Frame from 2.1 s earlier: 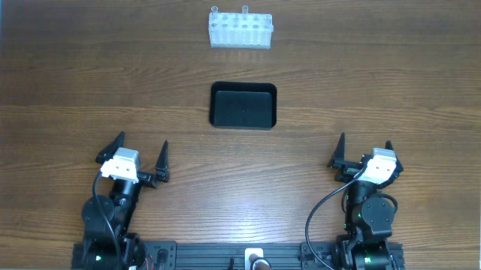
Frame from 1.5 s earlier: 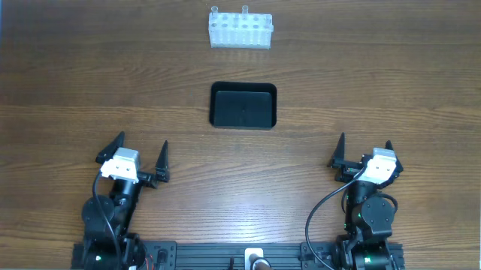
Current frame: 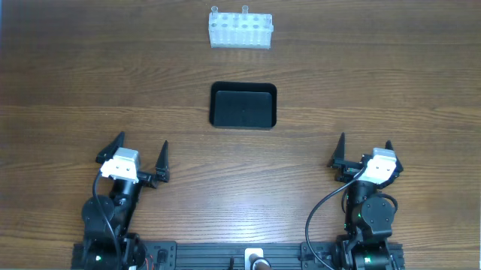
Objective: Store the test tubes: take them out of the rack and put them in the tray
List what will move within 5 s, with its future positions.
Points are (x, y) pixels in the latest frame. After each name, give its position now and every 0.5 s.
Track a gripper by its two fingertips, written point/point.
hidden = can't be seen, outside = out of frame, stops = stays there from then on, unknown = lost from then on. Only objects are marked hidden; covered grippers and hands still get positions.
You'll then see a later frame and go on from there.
left gripper: (123, 132)/(166, 141) (123, 122)/(167, 131) (126, 93)/(170, 102) (145, 63)/(187, 70) (169, 33)/(208, 37) (190, 9)/(224, 11) (198, 10)/(222, 11) (207, 11)/(220, 11) (211, 12)/(219, 12) (211, 8)/(219, 8) (214, 20)/(221, 20)

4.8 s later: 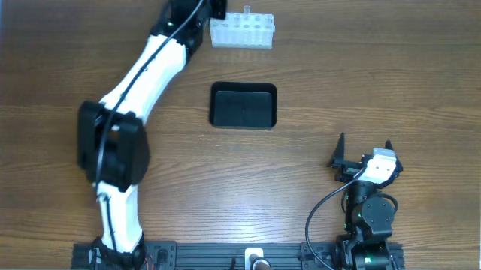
clear test tube: hidden hidden (225, 90) (219, 103) (219, 108) stops
left gripper: (210, 2)/(217, 2) (220, 48)/(227, 48) (222, 80)/(229, 80) (216, 92)/(222, 92) (214, 94)/(224, 95) (208, 75)/(229, 77) (219, 53)/(238, 55) (230, 31)/(246, 33) (240, 18)/(251, 19) stops

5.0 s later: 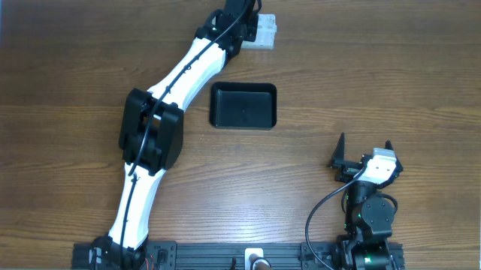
clear test tube: hidden hidden (226, 80) (225, 94) (225, 102) (227, 109) (236, 109) (234, 109) (228, 109) (228, 109) (233, 109)
left gripper: (243, 19)/(251, 19) (214, 3)/(222, 5) (222, 70)/(230, 71) (222, 83)/(229, 83) (222, 89)/(229, 90) (221, 94)/(232, 94) (215, 49)/(246, 54) (105, 6)/(162, 11) (91, 81)/(148, 82) (97, 121)/(146, 123) (113, 127)/(158, 133)

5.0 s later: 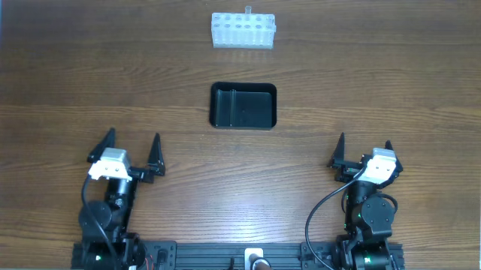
right gripper: (343, 133)/(389, 140) (343, 133)/(389, 140) (343, 133)/(389, 140) (343, 133)/(389, 140) (343, 133)/(389, 140) (342, 129)/(387, 136) (317, 88)/(366, 92) (239, 51)/(285, 49) (223, 27)/(267, 26) (226, 14)/(270, 13) (227, 13)/(267, 12)

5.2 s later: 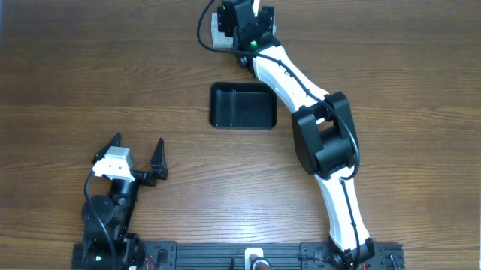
right gripper: (228, 12)/(265, 12) (241, 14)/(255, 14) (244, 15)/(252, 15) (244, 15)/(252, 15) (246, 14)/(253, 14) (246, 12)/(254, 12) (261, 3)/(269, 3) (254, 58)/(262, 57) (244, 91)/(251, 91) (239, 93)/(250, 92) (237, 64)/(265, 63)

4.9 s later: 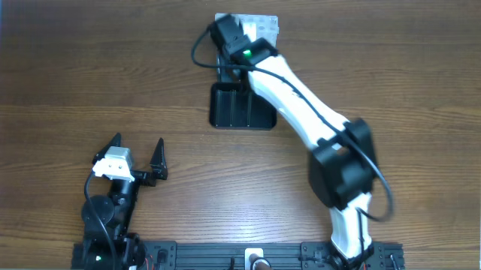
clear test tube: (249, 109) (262, 109) (269, 109) stops
clear test tube: (274, 32) hidden hidden hidden hidden hidden hidden hidden (259, 88) (252, 100) (247, 110)
right gripper: (233, 79)/(256, 77) (253, 5)/(299, 4) (252, 16)/(290, 16) (264, 18)/(282, 18) (270, 19)/(278, 19) (270, 19)/(277, 19) (270, 17)/(277, 17) (286, 2)/(294, 2) (257, 78)/(265, 76) (249, 90)/(256, 89) (243, 97)/(252, 96)

